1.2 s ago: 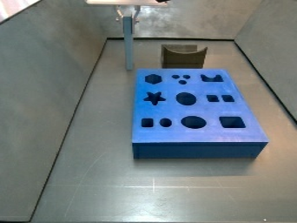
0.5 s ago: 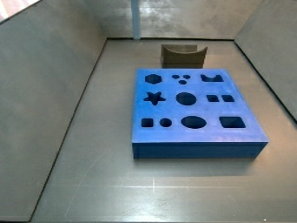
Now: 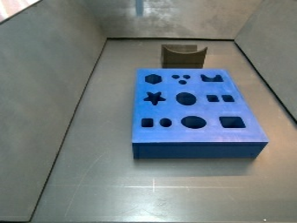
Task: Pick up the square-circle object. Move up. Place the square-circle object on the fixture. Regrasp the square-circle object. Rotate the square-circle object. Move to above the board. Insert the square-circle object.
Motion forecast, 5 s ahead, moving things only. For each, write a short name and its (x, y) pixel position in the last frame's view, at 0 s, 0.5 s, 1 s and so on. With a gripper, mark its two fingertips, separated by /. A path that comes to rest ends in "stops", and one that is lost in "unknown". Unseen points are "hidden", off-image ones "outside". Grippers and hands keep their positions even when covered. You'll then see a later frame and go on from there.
light blue square-circle peg: (138, 0) (138, 0) (139, 0) (140, 0) (143, 0) (143, 0) (144, 0) (148, 13) (148, 39) (145, 60) (151, 69)
gripper: outside outside outside outside outside outside outside outside (155, 24)/(140, 18) (146, 52)/(139, 42) (149, 70)/(146, 59)

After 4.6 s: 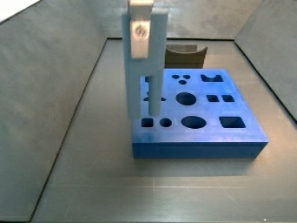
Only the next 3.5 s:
light blue square-circle peg: (145, 63) (152, 71) (156, 76) (156, 80) (159, 81) (159, 82) (156, 88) (159, 97)
gripper: (143, 59)/(138, 48) (151, 70)/(149, 59) (151, 79)/(148, 66) (157, 79)/(155, 65) (153, 81)/(152, 67) (158, 81)/(157, 67) (148, 85)/(149, 70) (153, 98)/(153, 84)

